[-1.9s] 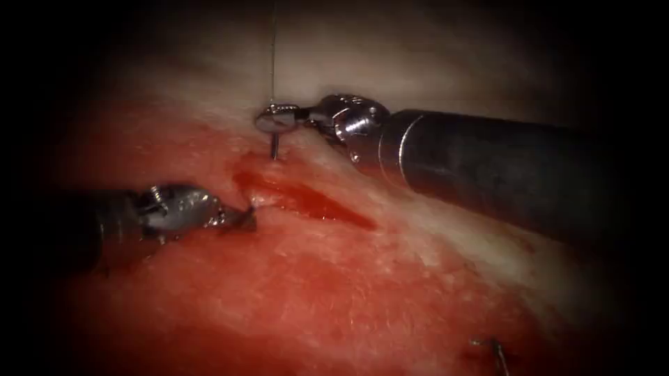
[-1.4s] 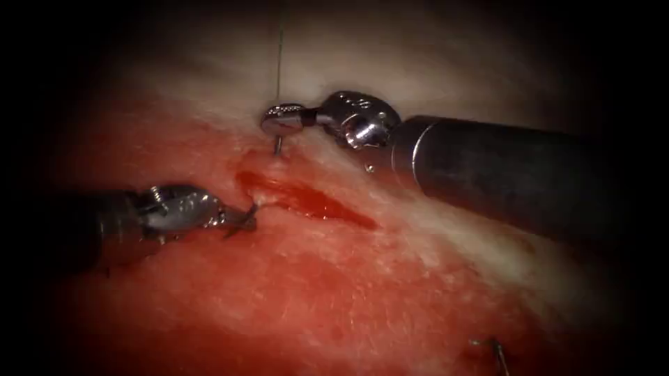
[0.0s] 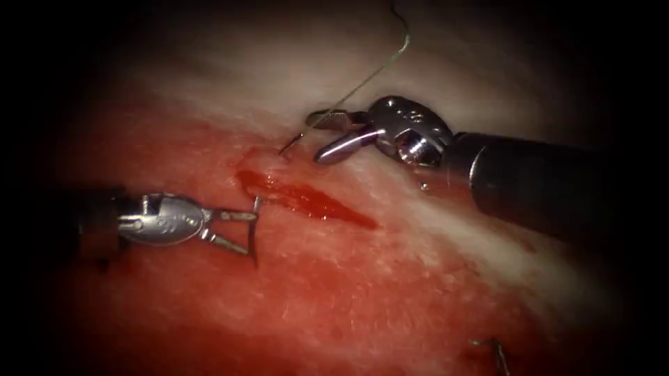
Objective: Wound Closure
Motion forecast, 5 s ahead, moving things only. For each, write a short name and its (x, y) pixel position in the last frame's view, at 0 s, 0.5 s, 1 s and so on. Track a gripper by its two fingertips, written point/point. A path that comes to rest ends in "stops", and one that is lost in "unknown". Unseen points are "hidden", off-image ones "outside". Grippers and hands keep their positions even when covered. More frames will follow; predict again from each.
curved suture needle: (269, 193) (268, 190) (268, 187) (265, 201) (262, 221) (259, 240) (260, 166) (260, 92) (279, 137) (302, 161) (309, 171)
thin suture thread: (371, 71) (342, 66) (313, 62) (301, 72) (294, 86) (286, 100) (261, 91) (236, 81) (247, 97) (250, 106) (251, 108)
left gripper: (258, 217)/(249, 253) (266, 218)/(254, 255) (274, 219)/(260, 257) (273, 234)/(262, 266) (269, 252)/(263, 278) (266, 269)/(263, 289) (272, 195)/(271, 217) (278, 121)/(279, 144) (299, 186)/(301, 207) (323, 219)/(324, 238) (329, 230)/(330, 249)
right gripper: (306, 121)/(316, 160) (307, 122)/(316, 162) (307, 123)/(316, 164) (310, 133)/(318, 174) (313, 145)/(321, 187) (317, 158)/(324, 200) (326, 157)/(331, 196) (334, 157)/(338, 192) (338, 154)/(339, 177) (324, 153)/(321, 168) (304, 156)/(300, 168)

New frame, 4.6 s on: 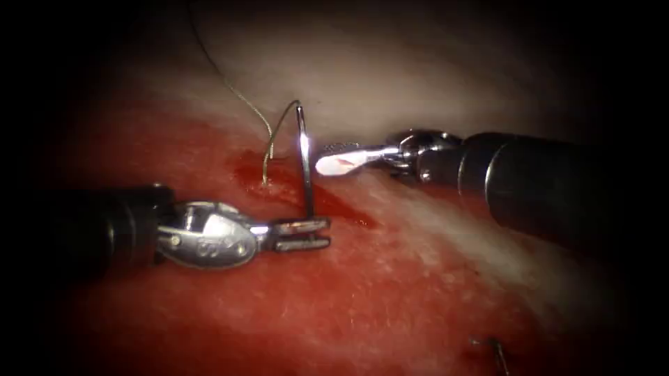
curved suture needle: (307, 165) (309, 172) (310, 180) (313, 180) (304, 191) (301, 184) (302, 179) (299, 172) (288, 157) (281, 136) (276, 134)
thin suture thread: (251, 108) (251, 108) (251, 108) (254, 108) (251, 108) (248, 109) (246, 108) (245, 106) (241, 107) (237, 115) (236, 113)
left gripper: (328, 223)/(329, 242) (330, 231)/(330, 250) (331, 239)/(331, 258) (292, 225)/(274, 322) (262, 230)/(261, 240) (274, 191)/(272, 201) (274, 178)/(271, 187) (277, 182)/(274, 191) (271, 183)/(268, 191) (259, 191)/(255, 201) (259, 192)/(255, 202)
right gripper: (320, 153)/(316, 167) (299, 157)/(296, 168) (279, 162)/(277, 169) (285, 137)/(283, 146) (276, 132)/(273, 146) (274, 121)/(272, 137) (277, 115)/(275, 132) (276, 108)/(274, 126) (269, 93)/(265, 112) (264, 73)/(259, 91) (259, 69)/(255, 87)

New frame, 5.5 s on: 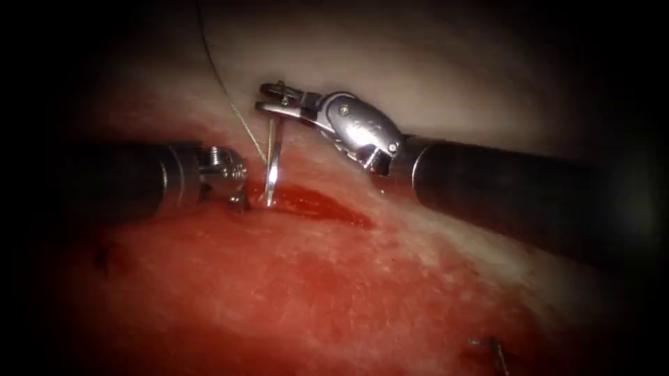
curved suture needle: (275, 151) (267, 165) (260, 169) (260, 167) (260, 162) (262, 163) (264, 165) (264, 165) (264, 167) (259, 173) (256, 184)
thin suture thread: (239, 117) (234, 109) (230, 109) (234, 104) (235, 102) (236, 104) (237, 105) (236, 106) (236, 107) (236, 111) (235, 114)
left gripper: (254, 200)/(249, 210) (249, 204)/(244, 213) (241, 212)/(235, 219) (226, 227)/(222, 234) (246, 277)/(240, 286) (240, 274)/(235, 283) (235, 272)/(230, 280) (231, 269)/(225, 278) (233, 268)/(228, 277) (229, 269)/(224, 278) (229, 272)/(224, 281)
right gripper: (260, 88)/(255, 106) (250, 101)/(245, 120) (245, 108)/(239, 127) (245, 113)/(238, 131) (247, 100)/(240, 119) (248, 101)/(242, 118) (248, 102)/(243, 117) (247, 105)/(242, 120) (249, 111)/(244, 125) (240, 121)/(236, 133) (236, 134)/(232, 146)

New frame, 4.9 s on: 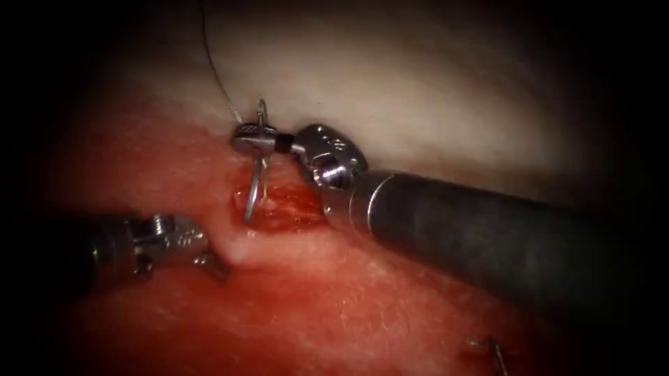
curved suture needle: (255, 183) (259, 191) (263, 195) (268, 197) (272, 195) (271, 196) (239, 211) (236, 217) (243, 225) (248, 216) (249, 214)
thin suture thread: (235, 113) (236, 117) (236, 119) (239, 121) (243, 123) (243, 123) (244, 112) (247, 115) (249, 115) (252, 118) (253, 120)
left gripper: (229, 272)/(224, 280) (230, 275)/(225, 283) (228, 276)/(222, 283) (227, 275)/(221, 282) (229, 275)/(223, 282) (229, 276)/(223, 283) (230, 266)/(225, 275) (223, 264)/(217, 272) (210, 260)/(205, 267) (210, 249)/(205, 258) (210, 233)/(205, 246)
right gripper: (235, 131)/(232, 143) (238, 147)/(234, 159) (245, 156)/(241, 166) (253, 164)/(251, 170) (255, 166)/(253, 172) (254, 168)/(252, 174) (228, 187)/(227, 194) (228, 175)/(228, 192) (234, 164)/(236, 200) (263, 167)/(261, 205) (289, 172)/(290, 212)

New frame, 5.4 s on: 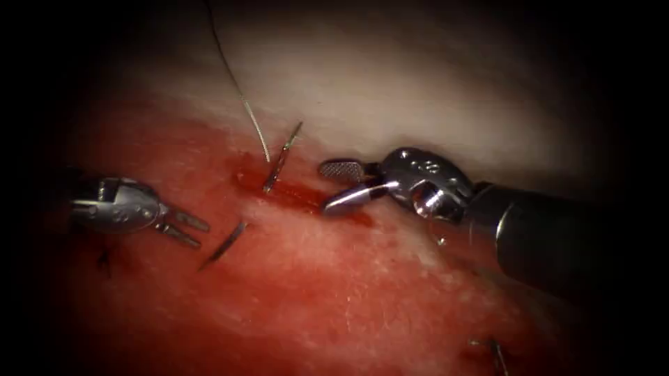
curved suture needle: (252, 207) (252, 206) (254, 205) (256, 203) (258, 195) (255, 199) (247, 212) (235, 234) (222, 258) (229, 211) (236, 165)
left gripper: (209, 228)/(200, 247) (219, 218)/(202, 258) (245, 220)/(221, 264) (253, 227)/(231, 270) (256, 232)/(246, 253) (250, 239)/(242, 254) (240, 243)/(231, 258) (229, 259)/(219, 275) (217, 279)/(206, 296) (219, 244)/(210, 265) (221, 210)/(214, 235)
right gripper: (319, 168)/(323, 211) (321, 170)/(326, 214) (320, 174)/(324, 217) (319, 174)/(323, 218) (318, 174)/(321, 219) (312, 182)/(317, 228) (271, 206)/(276, 254) (258, 211)/(260, 256) (253, 209)/(253, 252) stops

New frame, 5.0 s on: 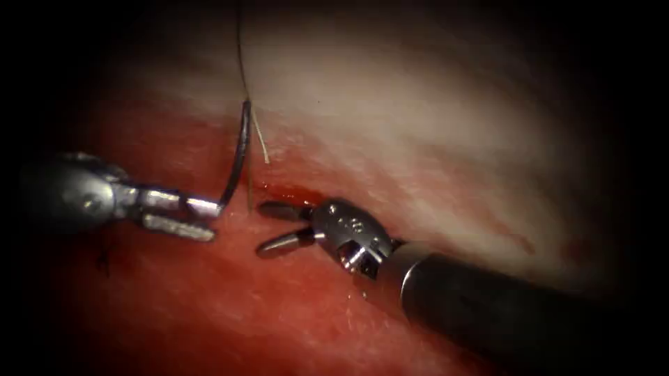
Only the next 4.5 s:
curved suture needle: (236, 165) (203, 161) (195, 158) (186, 163) (164, 164) (142, 157) (120, 146) (106, 136) (89, 132) (88, 132)
thin suture thread: (249, 104) (241, 110) (244, 114) (248, 139) (246, 153) (242, 147) (232, 127) (228, 117) (222, 167) (183, 151)
left gripper: (221, 210)/(214, 235) (182, 211)/(175, 238) (164, 211)/(157, 236) (151, 217)/(144, 240) (126, 217)/(119, 239) (99, 208)/(92, 229) (78, 194)/(71, 214) (63, 180)/(56, 200) (50, 175)/(44, 194) (49, 175)/(43, 194)
right gripper: (258, 208)/(257, 252) (239, 200)/(237, 244) (242, 206)/(241, 229) (234, 250)/(234, 259) (223, 269)/(225, 298) (225, 253)/(229, 307) (229, 215)/(228, 267) (237, 214)/(237, 221) (232, 303)/(232, 312) (199, 307)/(204, 370)

